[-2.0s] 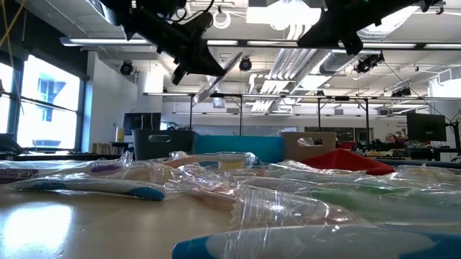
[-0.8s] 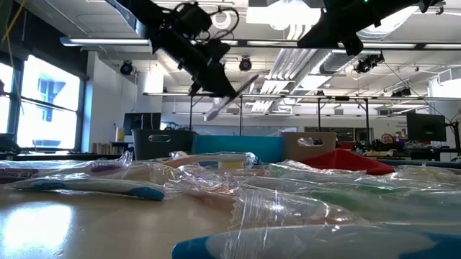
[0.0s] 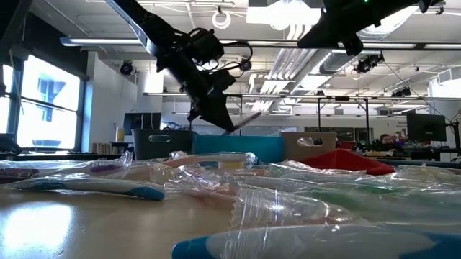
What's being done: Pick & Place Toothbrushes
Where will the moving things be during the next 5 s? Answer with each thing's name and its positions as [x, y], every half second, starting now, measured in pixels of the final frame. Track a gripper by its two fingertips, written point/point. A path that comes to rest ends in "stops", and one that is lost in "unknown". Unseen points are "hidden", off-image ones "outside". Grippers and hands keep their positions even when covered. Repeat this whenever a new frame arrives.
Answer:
robot's left gripper: [232, 130]/[232, 130] [228, 132]/[231, 131] [226, 133]/[233, 129] [235, 121]/[238, 118] [228, 98]/[228, 98] [199, 76]/[199, 76] [180, 78]/[180, 77] [145, 106]/[145, 106] [131, 111]/[131, 111] [139, 110]/[139, 109] [144, 112]/[150, 108]
robot's right gripper: [298, 46]/[298, 46] [298, 46]/[298, 46] [298, 46]/[298, 46] [298, 46]/[298, 46] [298, 48]/[299, 48] [298, 48]/[298, 48] [298, 48]/[298, 48] [298, 48]/[299, 49] [301, 54]/[301, 54] stops

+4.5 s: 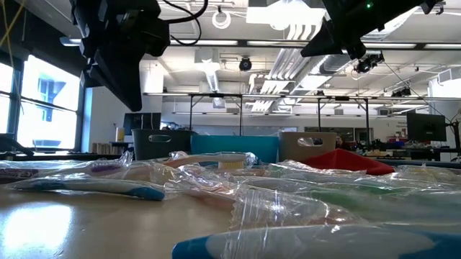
wrapped green toothbrush: [81, 166] [81, 166] [81, 166] [81, 166] [81, 166] [81, 166] [81, 166] [81, 166] [79, 161] [86, 132] [113, 105]
robot's left gripper: [139, 110]/[139, 109] [144, 112]/[150, 108] [139, 138]/[145, 136] [130, 152]/[136, 151] [130, 169]/[136, 169] [127, 170]/[133, 170] [127, 176]/[133, 177] [130, 177]/[131, 177] [120, 173]/[121, 173] [128, 133]/[128, 133] [150, 97]/[150, 97]

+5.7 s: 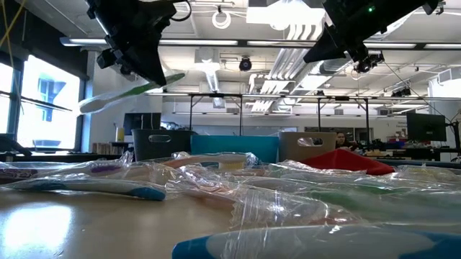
wrapped green toothbrush: [133, 92] [156, 89] [178, 86] [199, 85] [216, 86] [224, 103] [230, 118] [234, 131] [236, 135] hidden hidden
robot's left gripper: [163, 85]/[164, 85] [196, 82]/[197, 82] [208, 70]/[208, 69] [204, 70]/[204, 70] [226, 76]/[227, 75] [240, 90]/[241, 90] [239, 112]/[239, 112] [239, 131]/[240, 130] [239, 131]/[241, 131] [241, 130]/[245, 129] [243, 127]/[248, 125]
robot's right gripper: [304, 61]/[304, 61] [304, 61]/[305, 61] [304, 61]/[305, 61] [312, 61]/[312, 62] [312, 62]/[312, 62] [312, 62]/[312, 62] [314, 65]/[314, 66] stops

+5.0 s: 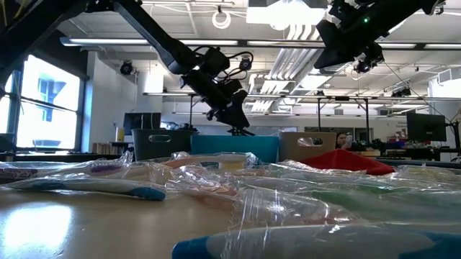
robot's left gripper: [243, 127]/[248, 125] [243, 127]/[249, 125] [243, 127]/[249, 125] [247, 115]/[253, 113] [254, 96]/[258, 91] [219, 78]/[223, 72] [182, 57]/[184, 49] [176, 41]/[176, 26] [175, 45]/[175, 28] [175, 43]/[176, 26] [175, 54]/[181, 39]

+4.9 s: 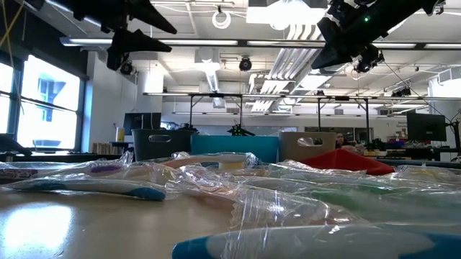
wrapped green toothbrush: [83, 168] [83, 168] [83, 168] [83, 168] [83, 168] [83, 168] [79, 166] [80, 146] [166, 86] [216, 37] [226, 27]
robot's left gripper: [173, 49]/[178, 33] [161, 95]/[171, 88] [141, 135]/[151, 131] [134, 160]/[144, 159] [136, 168]/[145, 166] [126, 175]/[133, 175] [129, 175]/[129, 175] [106, 152]/[106, 152] [190, 80]/[190, 79] [234, 20]/[234, 19] [234, 20]/[234, 19]
robot's right gripper: [313, 68]/[313, 68] [313, 68]/[313, 68] [313, 68]/[313, 69] [313, 68]/[313, 69] [312, 70]/[312, 71] [314, 73]/[314, 73] [314, 73]/[314, 73] [314, 73]/[314, 73] [303, 61]/[303, 61] [291, 33]/[291, 34] [263, 30]/[264, 38]

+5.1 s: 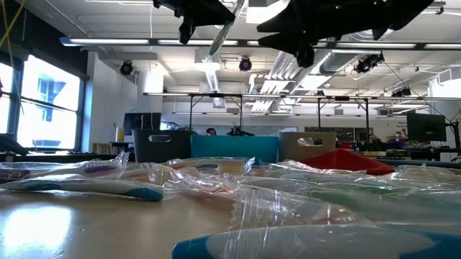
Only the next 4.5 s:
wrapped green toothbrush: [226, 27] [226, 27] [238, 36] [244, 37] stops
robot's left gripper: [234, 21]/[234, 20] [234, 21]/[234, 20] [249, 32]/[250, 31] [252, 29]/[252, 27] [252, 28]/[252, 27] [251, 30]/[252, 28] [248, 37]/[253, 26] [248, 39]/[255, 21] [246, 39]/[253, 22] [224, 42]/[232, 30]
robot's right gripper: [257, 29]/[258, 41] [240, 24]/[241, 42] [240, 19]/[240, 37] [240, 22]/[240, 39] [240, 29]/[240, 34] [240, 34]/[240, 35] [240, 35]/[240, 36] [240, 35]/[240, 36] [240, 35]/[240, 36] [241, 42]/[241, 43]

